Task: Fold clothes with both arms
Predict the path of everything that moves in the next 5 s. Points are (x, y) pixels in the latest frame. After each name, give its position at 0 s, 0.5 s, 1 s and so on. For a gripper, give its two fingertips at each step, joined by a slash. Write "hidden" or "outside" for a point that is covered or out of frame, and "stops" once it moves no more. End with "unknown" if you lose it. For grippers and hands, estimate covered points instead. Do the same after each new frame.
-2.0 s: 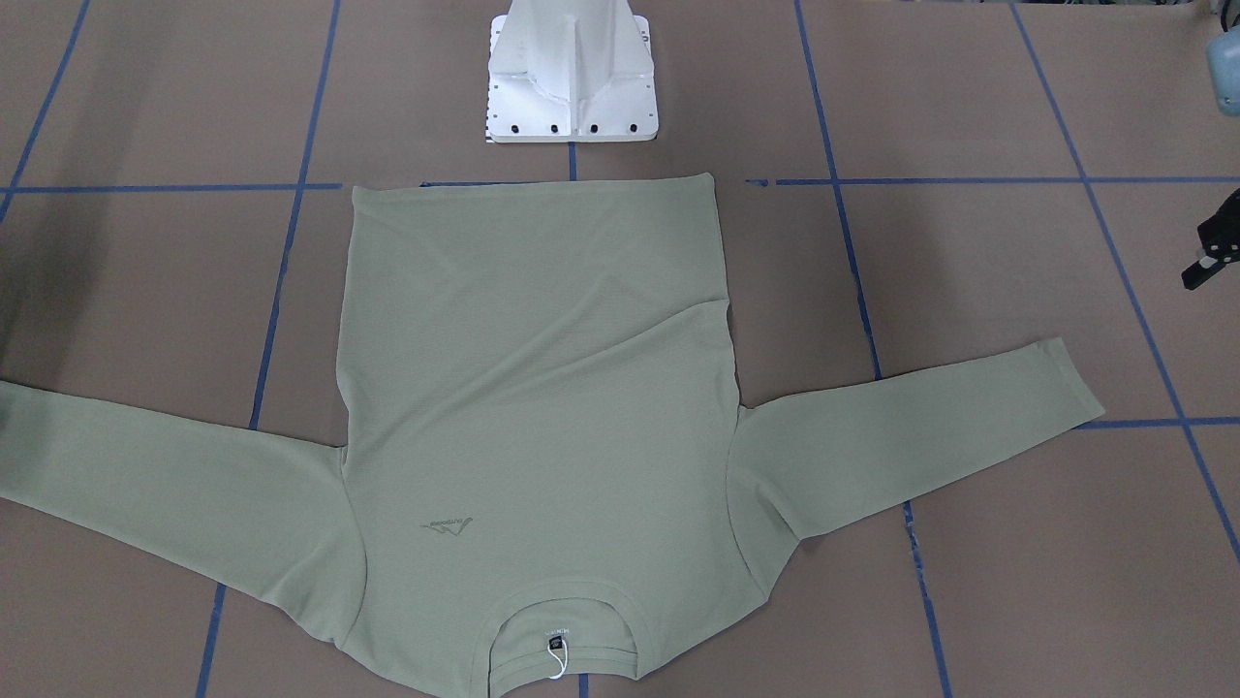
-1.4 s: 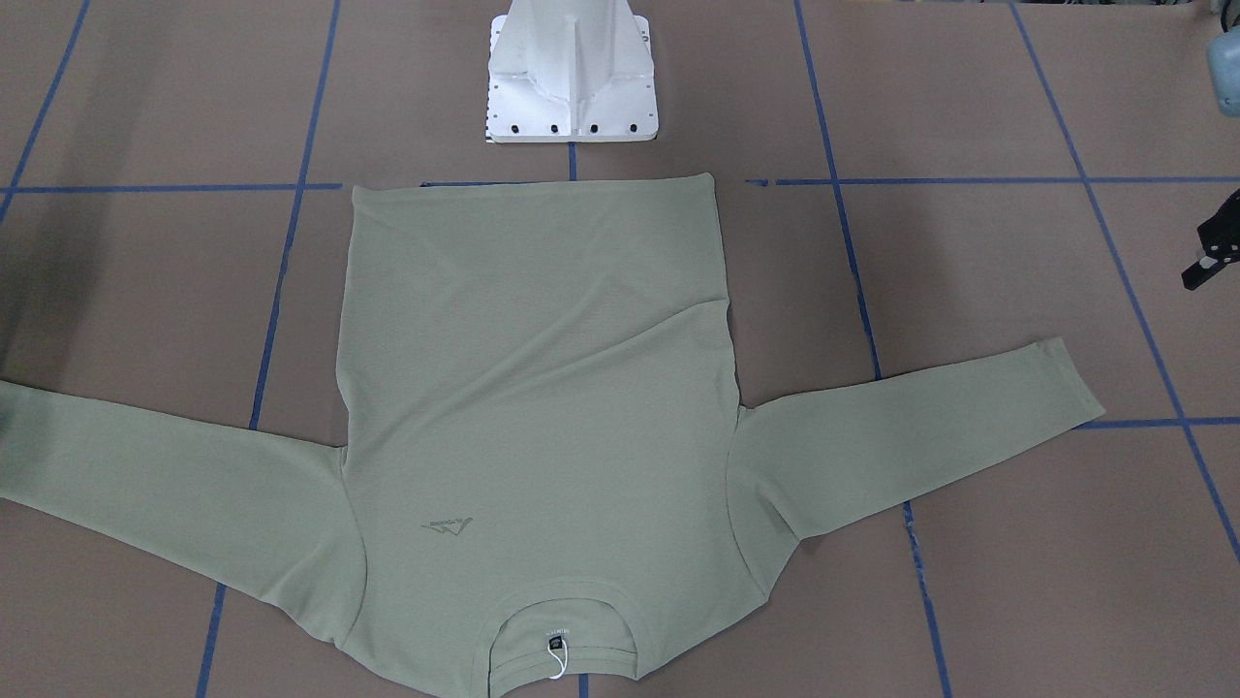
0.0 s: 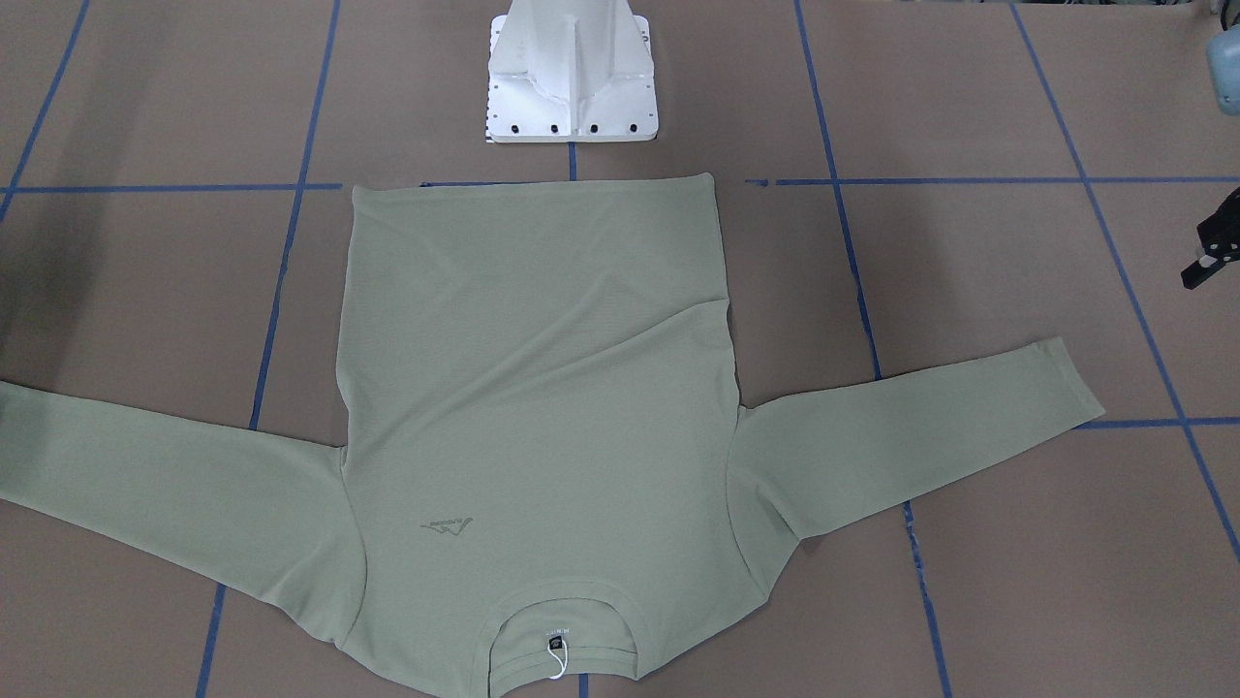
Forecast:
green long-sleeve shirt: (531, 446) (531, 446) (546, 445) (565, 443) (580, 441) stops
robot's left gripper: outside/(1189, 286) outside/(1189, 285) outside/(1186, 283) outside/(1187, 289) outside/(1187, 293) outside/(1182, 300) (1237, 343)/(1151, 304) (1200, 377)/(1124, 342) (1185, 425)/(1118, 404) (1134, 420)/(1074, 402) (1127, 416)/(1073, 400)
robot's right gripper: outside outside (74, 429)/(72, 428) (410, 436)/(408, 435) (601, 442)/(598, 441) (665, 428)/(662, 427) (689, 419)/(684, 418) (714, 413)/(649, 404) (514, 409)/(448, 394) (367, 397)/(304, 381) (320, 392)/(257, 378)

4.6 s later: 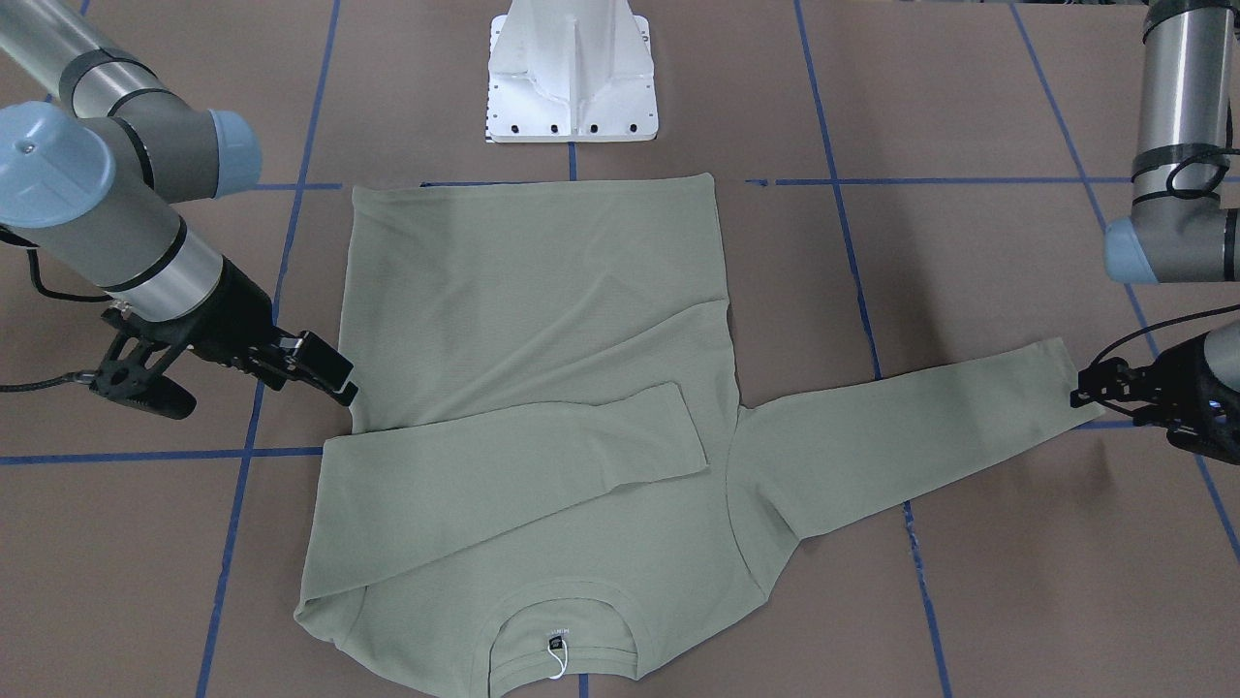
green long-sleeve shirt: (589, 440) (589, 440) (589, 440) (589, 440) (583, 440) (573, 440) (563, 440) (552, 439) (539, 438) stops
robot's left gripper: (1131, 419)/(1072, 401) (1126, 415)/(1072, 399) (1112, 412)/(1063, 397) (1100, 410)/(1054, 396) (1082, 409)/(1058, 403) (1040, 407)/(1038, 407) (894, 393)/(892, 393) (603, 388)/(600, 388) (413, 419)/(410, 419) (365, 425)/(361, 425) (390, 408)/(335, 413)
robot's right gripper: (351, 397)/(287, 383) (318, 390)/(255, 376) (311, 383)/(249, 369) (311, 381)/(249, 367) (306, 371)/(244, 358) (297, 371)/(236, 357) (238, 367)/(175, 355) (150, 357)/(83, 349) (103, 353)/(35, 345) (99, 351)/(31, 342) (125, 348)/(58, 341)

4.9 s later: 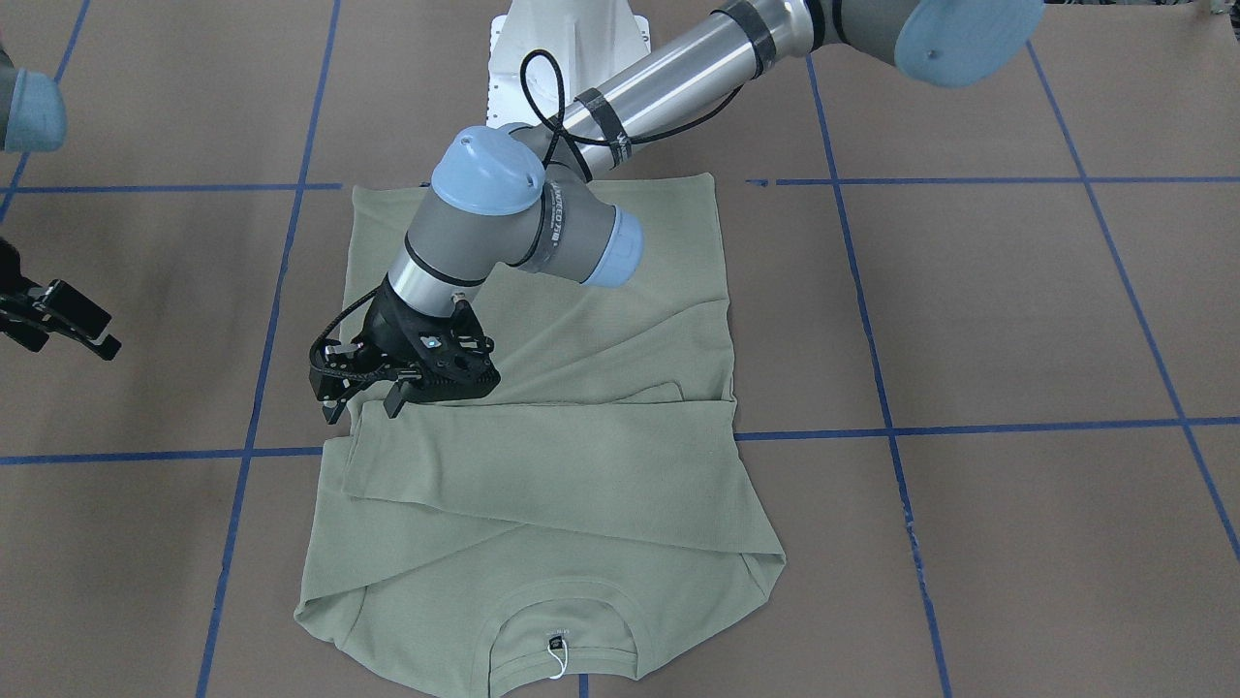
robot's left gripper: (382, 414)/(335, 418) (484, 371)/(434, 373) (599, 352)/(556, 348) (630, 354)/(589, 350) (651, 340)/(611, 336) (655, 339)/(615, 335) (656, 338)/(616, 334) (674, 316)/(636, 312) (695, 225)/(658, 227) (715, 180)/(681, 188) (720, 181)/(687, 189)
robot's right gripper: (111, 350)/(44, 342) (226, 317)/(166, 306) (367, 237)/(315, 222) (396, 192)/(351, 173) (384, 192)/(345, 174) (375, 195)/(349, 183) (367, 194)/(356, 189) (360, 187)/(359, 187) stops

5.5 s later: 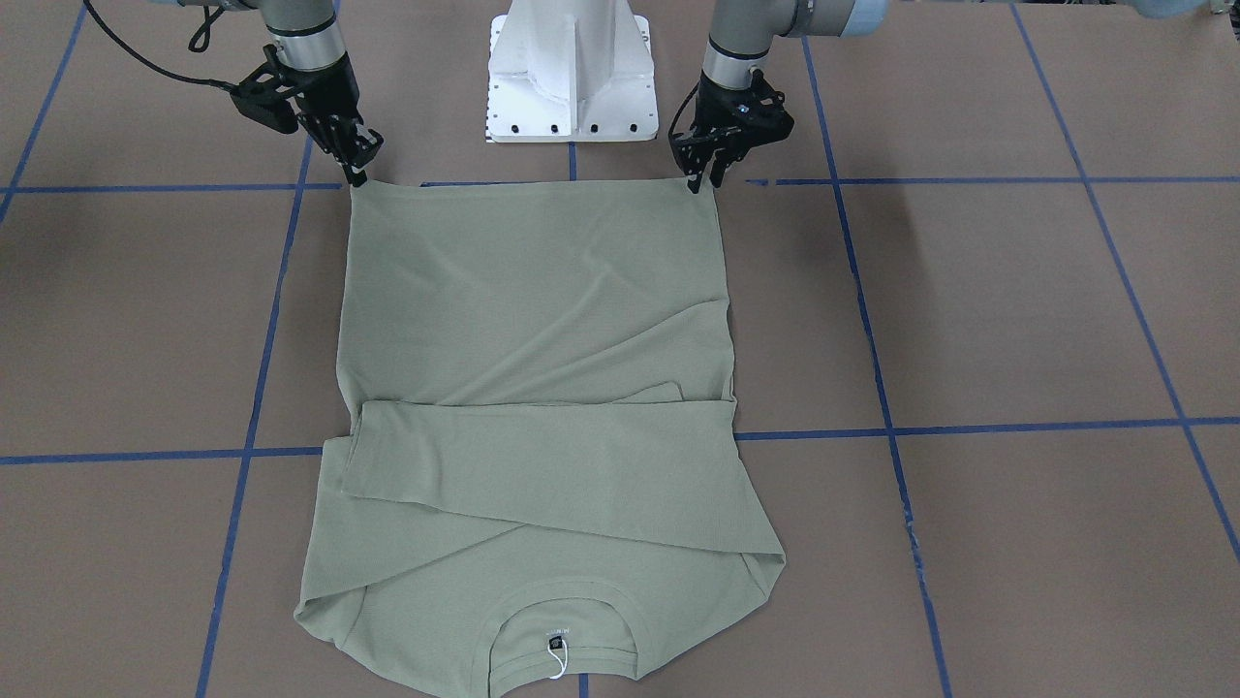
green long-sleeve shirt: (537, 438) (537, 438) (539, 421) (541, 394) (543, 386) (545, 432) (546, 458) stops
robot's left gripper: (715, 184)/(690, 191) (705, 186)/(704, 187) (711, 130)/(710, 130) (699, 83)/(698, 83) (717, 149)/(716, 150) (753, 298)/(751, 298) (785, 430)/(783, 431) (792, 495)/(791, 495) (791, 509)/(790, 510) (810, 509)/(781, 517) (804, 499)/(774, 506)
robot's right gripper: (360, 180)/(359, 179) (364, 175)/(362, 175) (371, 136)/(369, 135) (349, 82)/(347, 81) (335, 141)/(334, 141) (312, 318)/(310, 318) (291, 464)/(288, 464) (300, 536)/(298, 535) (302, 542)/(298, 541) (316, 530)/(277, 516) (335, 419)/(298, 401)

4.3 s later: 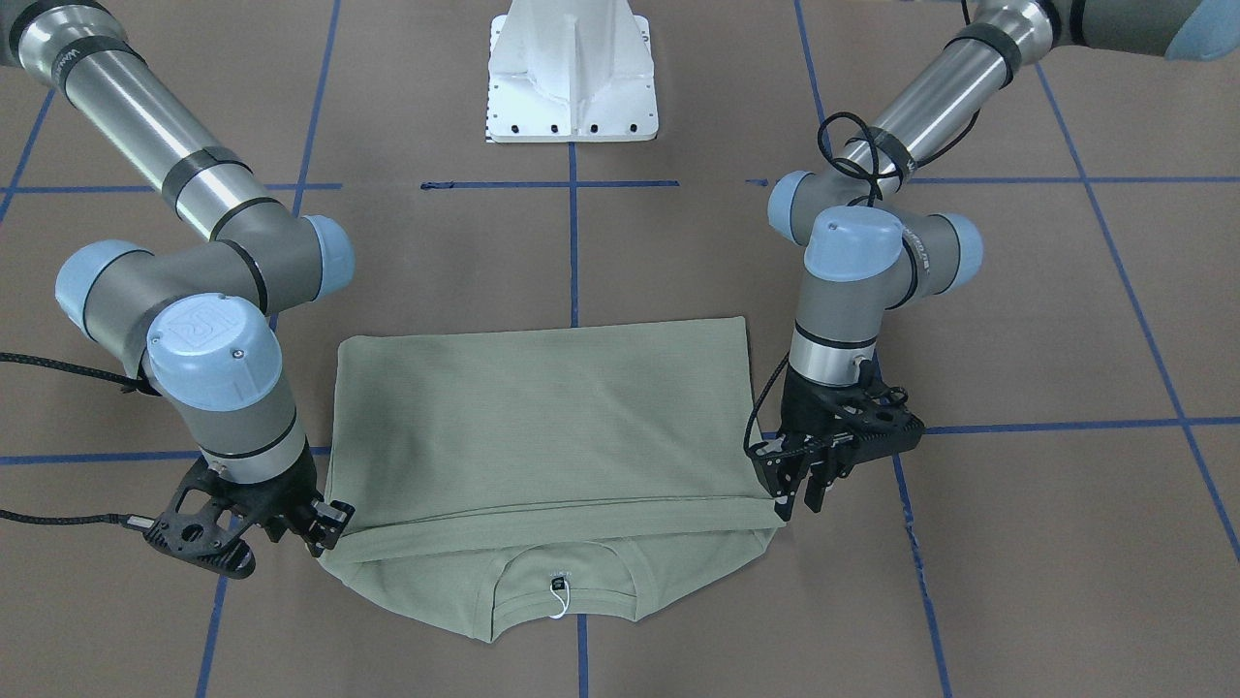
green long-sleeve shirt: (544, 467) (544, 467) (544, 467) (544, 467) (544, 467) (541, 461) (512, 401) (482, 341) (459, 295) stops
robot's left gripper: (806, 511)/(785, 517) (805, 504)/(775, 511) (799, 491)/(769, 497) (796, 488)/(766, 493) (795, 488)/(766, 493) (794, 487)/(765, 492) (773, 446)/(744, 448) (705, 341)/(678, 341) (677, 299)/(648, 300) (688, 282)/(660, 287) (684, 277)/(657, 285)
robot's right gripper: (317, 546)/(282, 533) (321, 456)/(282, 440) (343, 388)/(311, 370) (360, 368)/(329, 350) (366, 362)/(338, 345) (348, 343)/(346, 341) (352, 256)/(351, 256) (370, 140)/(369, 139) (393, 88)/(390, 87) (382, 135)/(342, 120) (315, 219)/(269, 202)

